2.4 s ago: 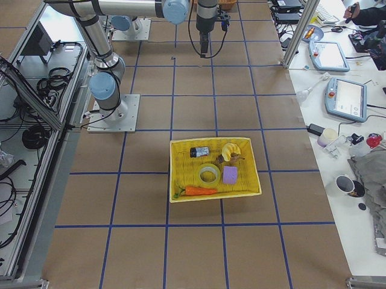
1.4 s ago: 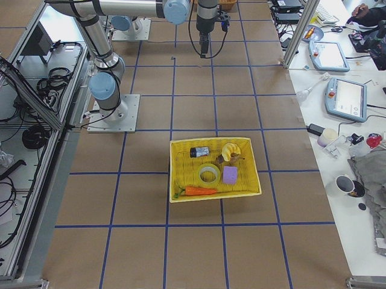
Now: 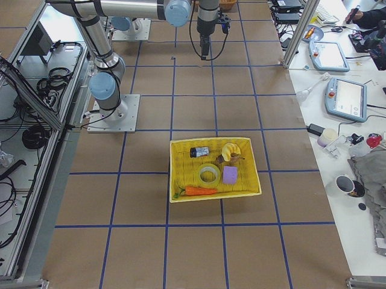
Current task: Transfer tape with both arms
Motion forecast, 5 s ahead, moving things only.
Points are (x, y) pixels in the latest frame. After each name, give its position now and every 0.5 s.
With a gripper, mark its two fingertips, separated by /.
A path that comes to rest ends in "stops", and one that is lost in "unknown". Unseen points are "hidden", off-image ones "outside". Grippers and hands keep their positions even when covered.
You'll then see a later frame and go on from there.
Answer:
yellow tape roll: (209, 175) (209, 175) (209, 175) (209, 175) (209, 175) (209, 175) (207, 179) (210, 162) (216, 132) (221, 101) (228, 77)
left gripper: (204, 60)/(206, 56) (209, 86)/(212, 83) (214, 113)/(219, 110) (215, 141)/(220, 139) (210, 169)/(216, 168) (207, 177)/(212, 176) (207, 175)/(210, 174) (210, 156)/(212, 154) (215, 126)/(217, 124) (221, 95)/(222, 94) (228, 72)/(229, 70)

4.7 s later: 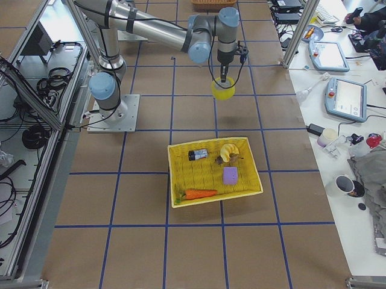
yellow tape roll: (223, 89) (231, 69) (236, 61) (236, 61) (235, 61) (235, 61) (235, 61) (235, 61) (235, 50) (234, 36) (233, 22)
left gripper: (223, 82)/(224, 81) (232, 63)/(233, 62) (237, 57)/(239, 55) (236, 58)/(238, 55) (235, 59)/(237, 56) (225, 59)/(227, 55) (209, 57)/(210, 53) (207, 53)/(208, 50) (205, 53)/(206, 49) (203, 53)/(204, 49) (201, 54)/(202, 49)
right gripper: outside outside outside outside outside outside (233, 47)/(232, 44) (236, 55)/(235, 51) (236, 45)/(235, 42) (235, 31)/(235, 29) (234, 17)/(234, 16)

